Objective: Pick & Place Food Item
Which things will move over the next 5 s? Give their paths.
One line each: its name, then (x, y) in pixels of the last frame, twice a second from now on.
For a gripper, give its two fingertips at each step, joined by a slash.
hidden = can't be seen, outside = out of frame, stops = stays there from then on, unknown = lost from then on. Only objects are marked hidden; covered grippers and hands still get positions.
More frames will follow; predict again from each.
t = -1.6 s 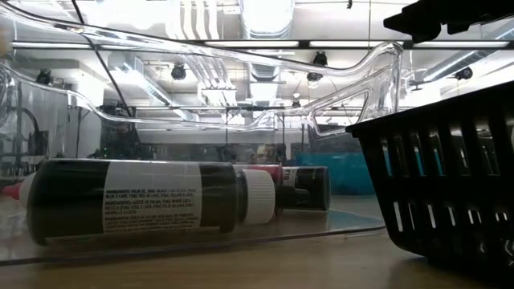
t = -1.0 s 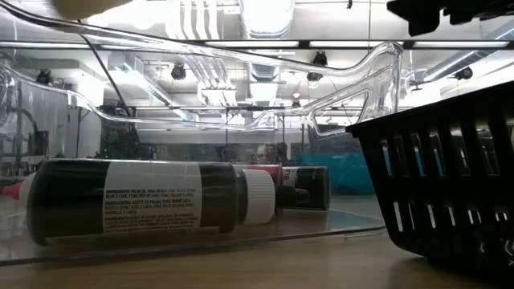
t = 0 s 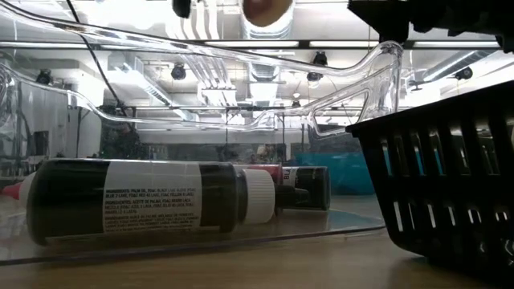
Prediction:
pink frosted donut: (267, 2) (286, 17) (305, 31) (313, 34) (313, 36) (314, 38) (313, 36) (315, 41) (354, 26) (433, 6) (490, 3)
robot's left gripper: outside (280, 3)/(280, 3) (285, 14)/(285, 14) (294, 18)/(294, 18) (296, 25)/(296, 25) (297, 25)/(297, 25) (297, 22)/(298, 21) (266, 18)/(273, 5) (236, 47)/(239, 36) (233, 55)/(236, 46) (231, 56)/(236, 49)
robot's right gripper: outside/(349, 8) outside/(328, 23) outside/(324, 23) (315, 18)/(311, 40) (311, 29)/(310, 40) (310, 39)/(310, 39) (310, 40)/(310, 40) (310, 40)/(310, 40) (338, 40)/(338, 40) outside outside

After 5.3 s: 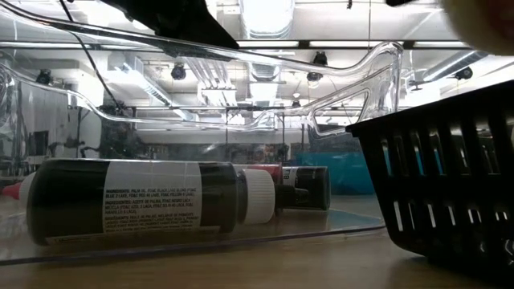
pink frosted donut: (496, 6) (469, 5) (473, 34) (478, 70) (483, 83) (477, 84) (475, 85) (474, 85) (472, 84) (488, 92) (500, 98)
dark bottle with white cap: (161, 201) (161, 201) (161, 201) (161, 201) (167, 200) (175, 199) stops
robot's right gripper: outside outside outside outside (509, 100)/(509, 100) outside/(477, 107) outside/(450, 100) outside/(441, 100) outside/(435, 100) outside/(423, 78) outside/(416, 41)

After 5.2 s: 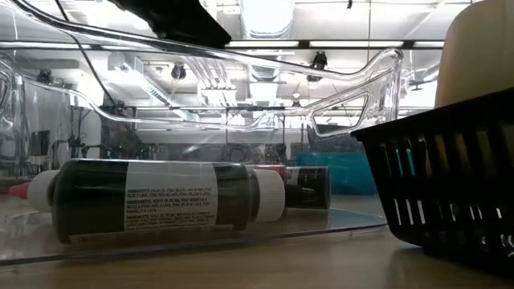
robot's left gripper: (226, 47)/(232, 42) (167, 22)/(165, 10) (148, 26)/(142, 10) (148, 29)/(142, 14) (146, 67)/(144, 57) (142, 88)/(141, 78) (143, 91)/(141, 81) (142, 92)/(140, 81) (142, 92)/(140, 82) (142, 93)/(140, 82) (129, 62)/(120, 48)
robot's right gripper: outside outside outside outside (389, 0)/(381, 18) (359, 68)/(361, 79) (384, 132)/(389, 136) (424, 168)/(428, 171) (463, 143)/(460, 160) (496, 138)/(490, 154) outside

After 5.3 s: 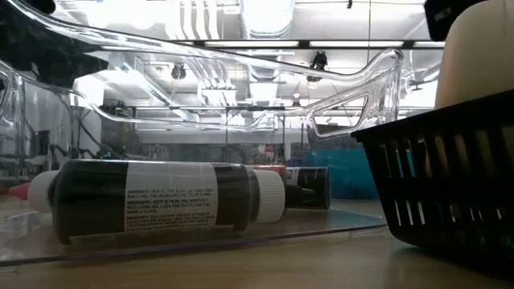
robot's left gripper: (111, 62)/(98, 45) (95, 48)/(70, 24) (89, 38)/(60, 9) (90, 49)/(60, 24) (113, 85)/(108, 70) (123, 98)/(127, 89) (124, 106)/(130, 101) stops
robot's right gripper: outside outside outside outside outside/(493, 18) (440, 56)/(414, 66) (403, 80)/(392, 85) stops

